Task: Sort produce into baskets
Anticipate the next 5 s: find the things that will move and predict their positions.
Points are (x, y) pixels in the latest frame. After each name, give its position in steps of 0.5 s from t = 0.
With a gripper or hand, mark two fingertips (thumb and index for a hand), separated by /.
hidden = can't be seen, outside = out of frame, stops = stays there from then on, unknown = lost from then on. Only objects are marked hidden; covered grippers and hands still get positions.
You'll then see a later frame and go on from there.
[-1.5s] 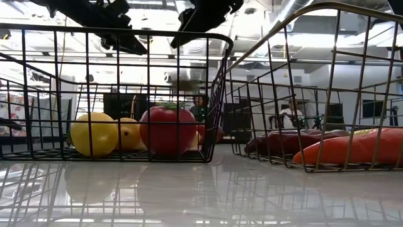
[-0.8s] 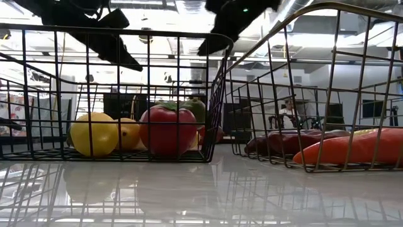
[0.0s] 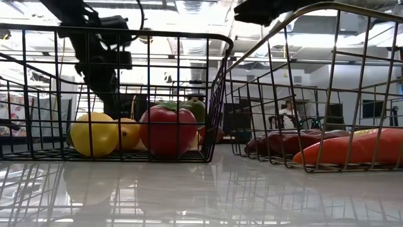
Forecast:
black wire basket: (113, 93) (115, 92) (117, 91) (113, 71) (113, 88) stops
green pear: (193, 115) (194, 114) (195, 114) (205, 68) hidden hidden hidden hidden hidden hidden hidden
yellow lemon: (94, 134) (96, 134) (98, 134) (115, 105) (52, 130) (55, 133) stops
red tomato: (168, 130) (170, 130) (172, 129) (182, 70) (179, 128) stops
large orange: hidden hidden hidden (178, 88) (126, 124) (120, 127) stops
small yellow-orange fruit: (126, 134) (127, 134) (127, 134) (146, 109) (86, 131) (78, 134) stops
dark green lime: (81, 136) (81, 136) (81, 136) (103, 119) (24, 135) stops
robot's left gripper: (117, 110)/(114, 108) (105, 122)/(93, 120) (98, 132)/(83, 129) (102, 133)/(89, 133) (99, 125)/(84, 125) (56, 119)/(42, 115) (49, 121)/(32, 117) (36, 135)/(18, 131) (38, 138)/(28, 136) (30, 127)/(29, 127) (88, 80)/(88, 80)
robot's right gripper: (234, 11)/(235, 18) (233, 17)/(233, 24) (233, 20)/(233, 27) (233, 20)/(233, 27) (234, 23)/(234, 29) (234, 27)/(234, 33) (233, 25)/(233, 31) stops

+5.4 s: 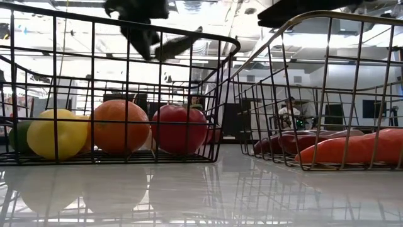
green cucumber: (178, 45) (221, 68) (263, 91) (306, 113) (311, 133) (313, 137) stops
robot's left gripper: (145, 61)/(145, 61) (200, 76)/(200, 76) (249, 73)/(249, 73) (252, 74)/(250, 68) (212, 65)/(210, 60) (219, 80)/(221, 77) (211, 79)/(211, 76) (177, 44)/(180, 42) (164, 49)/(169, 48) (153, 36)/(157, 34) (158, 51)/(160, 50)
robot's right gripper: (256, 18)/(257, 24) (270, 17)/(271, 24) (272, 15)/(273, 22) (277, 12)/(278, 20) (278, 16)/(278, 23) (268, 26)/(269, 33) (254, 51)/(255, 56) (218, 85)/(221, 85) (207, 109)/(205, 105) (206, 118)/(202, 112) (210, 114)/(203, 116)

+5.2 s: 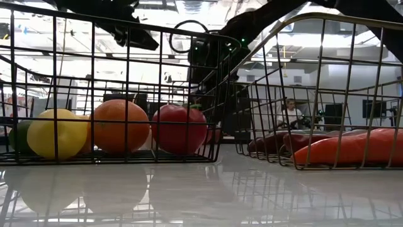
yellow lemon: hidden hidden hidden (183, 137) (183, 137) (183, 137) (182, 137) (181, 126) (185, 68) (170, 31) (148, 112)
yellow lemon: (57, 134) (57, 134) (57, 134) (45, 134) (38, 134) stops
red tomato: (179, 129) (179, 129) (179, 129) (165, 130) (157, 130) stops
large orange: (120, 127) (120, 127) (120, 127) (109, 126) (103, 126) stops
small yellow-orange fruit: (78, 134) (78, 134) (78, 134) (68, 134) (63, 134) stops
dark green lime: (25, 136) (25, 136) (25, 136) (13, 137) (6, 137) stops
orange carrot: (355, 148) (359, 149) (372, 151) stops
robot's left gripper: (156, 50)/(158, 47) (151, 58)/(153, 56) (151, 58)/(154, 55) (153, 68)/(154, 63) (153, 69)/(154, 65) (152, 70)/(154, 66) (152, 70)/(154, 65) (152, 71)/(154, 66) (151, 68)/(152, 63) (154, 62)/(156, 56) (136, 85)/(134, 78)
robot's right gripper: (211, 124)/(198, 124) (208, 120)/(197, 118) (204, 120)/(194, 114) (190, 124)/(180, 114) (189, 131)/(180, 121) (193, 134)/(183, 124) (192, 142)/(183, 134) (187, 135)/(183, 130) (197, 72)/(195, 68) (179, 28)/(172, 31) (184, 30)/(175, 39)

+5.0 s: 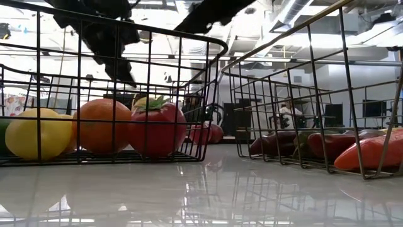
white garlic bulb: hidden hidden hidden hidden hidden hidden hidden hidden (167, 43) (267, 43) (289, 125)
robot's left gripper: (136, 85)/(134, 78) (141, 107)/(130, 107) (157, 120)/(145, 125) (166, 112)/(149, 117) (174, 123)/(156, 130) (172, 134)/(155, 137) (175, 136)/(160, 140) (187, 114)/(176, 118) (231, 52)/(226, 53) (270, 38)/(267, 31) (258, 63)/(255, 53)
robot's right gripper: (184, 30)/(175, 39) (230, 14)/(224, 23) (249, 21)/(246, 28) (245, 21)/(244, 26) (245, 17)/(244, 22) (245, 16)/(243, 21) (245, 17)/(243, 22) (247, 20)/(246, 24) (263, 21)/(262, 27) (265, 25)/(266, 31) (265, 25)/(266, 31)

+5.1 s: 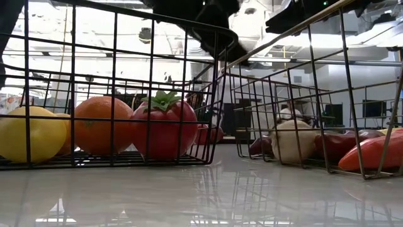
red apple: (201, 134) (201, 134) (201, 134) (201, 134) (201, 134) (203, 118) (197, 56) (141, 66) (129, 134) stops
robot's left gripper: (251, 64)/(250, 57) (207, 100)/(213, 98) (203, 106)/(212, 106) (201, 126)/(210, 130) (197, 130)/(204, 135) (199, 119)/(204, 122) (207, 52)/(199, 36) (144, 66)/(132, 49) (171, 68)/(167, 60) (195, 100)/(204, 100) (211, 111)/(221, 114)

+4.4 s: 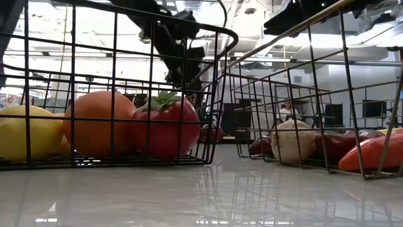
dark red mango: (212, 134) (212, 134) (212, 134) (214, 133) (216, 133) (210, 104) (203, 68) (196, 32) (185, 21) (143, 49) (97, 82)
human hand: outside outside (31, 4)/(79, 67) (37, 2)/(77, 45) (43, 0)/(75, 23) outside outside outside outside outside outside
robot's left gripper: (192, 96)/(200, 95) (208, 110)/(218, 112) (207, 126)/(217, 129) (207, 129)/(215, 131) (209, 129)/(214, 131) (216, 102)/(219, 98) (220, 59)/(217, 47) (195, 31)/(183, 7) (192, 35)/(183, 13) (139, 42)/(128, 24) (127, 68)/(110, 50)
robot's right gripper: (264, 26)/(264, 33) (264, 28)/(264, 34) (265, 30)/(265, 36) stops

